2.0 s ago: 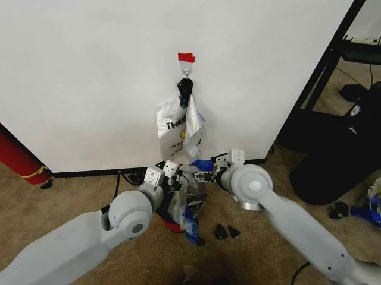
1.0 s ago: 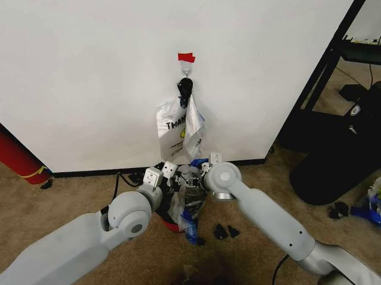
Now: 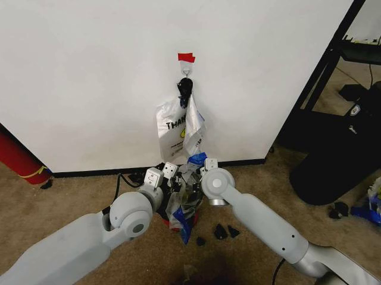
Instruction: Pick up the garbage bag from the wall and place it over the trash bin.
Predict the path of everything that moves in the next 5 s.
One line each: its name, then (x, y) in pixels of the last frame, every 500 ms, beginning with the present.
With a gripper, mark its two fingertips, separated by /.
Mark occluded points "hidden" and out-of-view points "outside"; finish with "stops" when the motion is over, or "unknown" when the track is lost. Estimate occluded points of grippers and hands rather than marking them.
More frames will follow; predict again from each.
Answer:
translucent plastic bag with blue handles: (187, 195) (189, 191) (189, 188) (189, 185) (192, 178) (200, 173) stops
red and black trash bin: (177, 197) (182, 200) (183, 202) (189, 197) (200, 188) (207, 182) (207, 181) (205, 181) (202, 182) stops
robot's left gripper: (181, 173)/(181, 173) (172, 166)/(172, 166) (165, 163)/(165, 164) (153, 165)/(153, 165) (147, 176)/(147, 176) (156, 190)/(156, 190) (140, 175)/(151, 177) (174, 155)/(199, 168) (184, 163)/(203, 174) (189, 167)/(197, 172) (192, 168)/(192, 168)
robot's right gripper: (200, 188)/(199, 188) (199, 189)/(199, 189) (207, 191)/(207, 191) (213, 186)/(213, 186) (222, 175)/(222, 175) (230, 169)/(230, 169) (230, 170)/(230, 170) (228, 169)/(228, 169) (223, 169)/(223, 169) stops

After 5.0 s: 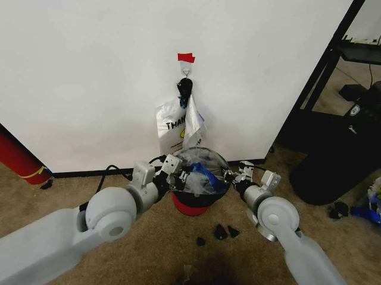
translucent plastic bag with blue handles: (197, 172) (198, 170) (198, 172) (199, 174) (203, 175) (215, 176) (209, 181) (204, 179) (201, 178) (199, 178) (195, 179)
red and black trash bin: (199, 181) (202, 175) (201, 172) (202, 173) (206, 174) (218, 174) (211, 177) (205, 176) (202, 175) (199, 176) (195, 177)
robot's left gripper: (192, 168)/(192, 168) (203, 194)/(203, 195) (209, 206)/(209, 206) (204, 210)/(204, 210) (197, 211)/(202, 215) (188, 195)/(207, 208) (197, 177)/(205, 181) (201, 168)/(202, 168) (200, 175)/(200, 175) (201, 176)/(201, 177) (205, 180)/(205, 180)
robot's right gripper: (222, 168)/(222, 168) (228, 164)/(227, 164) (227, 162)/(227, 162) (229, 161)/(228, 161) (232, 163)/(232, 163) (245, 166)/(244, 166) (236, 168)/(236, 168) (230, 166)/(230, 166) (225, 165)/(225, 165) (224, 165)/(223, 165) (221, 166)/(220, 166)

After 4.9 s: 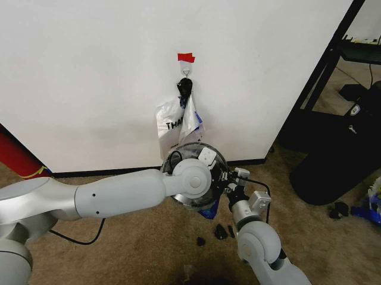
translucent plastic bag with blue handles: (195, 179) (193, 179) (191, 179) (190, 179) (192, 178) (191, 180) (190, 181) (188, 182) (185, 182) (183, 183) (182, 184)
red and black trash bin: (195, 176) (193, 178) (192, 178) (192, 177) (194, 177) (192, 179) (191, 179) (189, 180) (187, 181) (185, 182) (184, 183)
robot's left gripper: (205, 179)/(206, 179) (200, 182)/(200, 182) (197, 183)/(197, 184) (194, 184)/(195, 184) (200, 175)/(200, 175) (194, 172)/(194, 172) (194, 173)/(194, 173) (200, 185)/(200, 185) (200, 189)/(200, 189) (194, 193)/(194, 193) (194, 183)/(194, 183)
robot's right gripper: (221, 165)/(221, 165) (221, 166)/(221, 166) (218, 167)/(218, 167) (218, 168)/(218, 168) (220, 166)/(220, 166) (218, 167)/(217, 167) (219, 167)/(218, 167) (216, 169)/(216, 169) (216, 170)/(215, 170) (210, 172)/(209, 172) (209, 172)/(208, 172)

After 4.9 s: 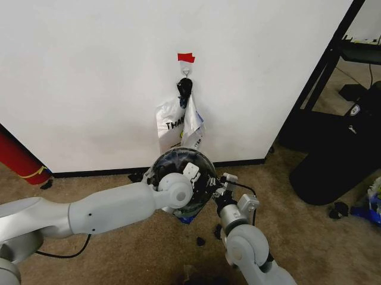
translucent plastic bag with blue handles: (181, 183) (185, 185) (190, 187) (193, 186) (196, 186) (195, 185) (195, 186) (196, 186) (195, 187) (185, 193) (179, 198)
red and black trash bin: (183, 182) (188, 183) (193, 185) (195, 184) (197, 184) (198, 183) (197, 183) (197, 183) (198, 184) (187, 191) (181, 196)
robot's left gripper: (192, 189)/(192, 189) (202, 169)/(203, 169) (151, 133)/(165, 135) (128, 165)/(148, 160) (150, 177)/(163, 173) (154, 179)/(158, 177) (161, 182)/(161, 182) (159, 180)/(161, 180) (132, 170)/(148, 169) (79, 169)/(110, 169) (69, 176)/(101, 175)
robot's right gripper: (209, 171)/(208, 171) (211, 175)/(211, 175) (219, 176)/(219, 176) (223, 176)/(222, 175) (222, 176)/(222, 176) (223, 175)/(223, 175) (221, 174)/(221, 174) (222, 175)/(222, 175) (225, 175)/(225, 175) (213, 179)/(213, 179) (206, 182)/(206, 182)

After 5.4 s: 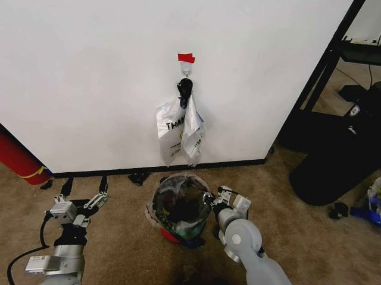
robot's left gripper: (72, 176)/(103, 174) (70, 177)/(100, 173) (82, 178)/(112, 177) (165, 193)/(191, 206) (174, 189)/(195, 200) (183, 192)/(203, 203) (187, 193)/(207, 203) (183, 193)/(204, 203) (180, 189)/(201, 199) (184, 190)/(204, 199) (186, 189)/(207, 198)
robot's right gripper: (208, 192)/(204, 190) (214, 194)/(200, 188) (218, 199)/(201, 192) (217, 196)/(201, 188) (216, 195)/(200, 187) (215, 194)/(199, 186) (214, 196)/(198, 188) (216, 195)/(200, 187) (214, 194)/(199, 185) stops

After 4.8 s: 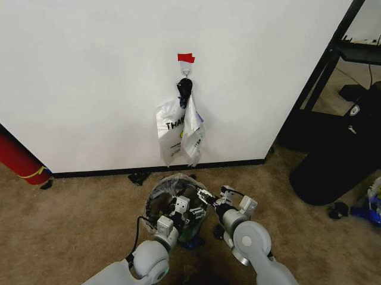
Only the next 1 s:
robot's left gripper: (187, 190)/(207, 198) (180, 189)/(202, 199) (127, 162)/(152, 163)
robot's right gripper: (213, 196)/(197, 187) (218, 190)/(201, 184) (264, 172)/(239, 169)

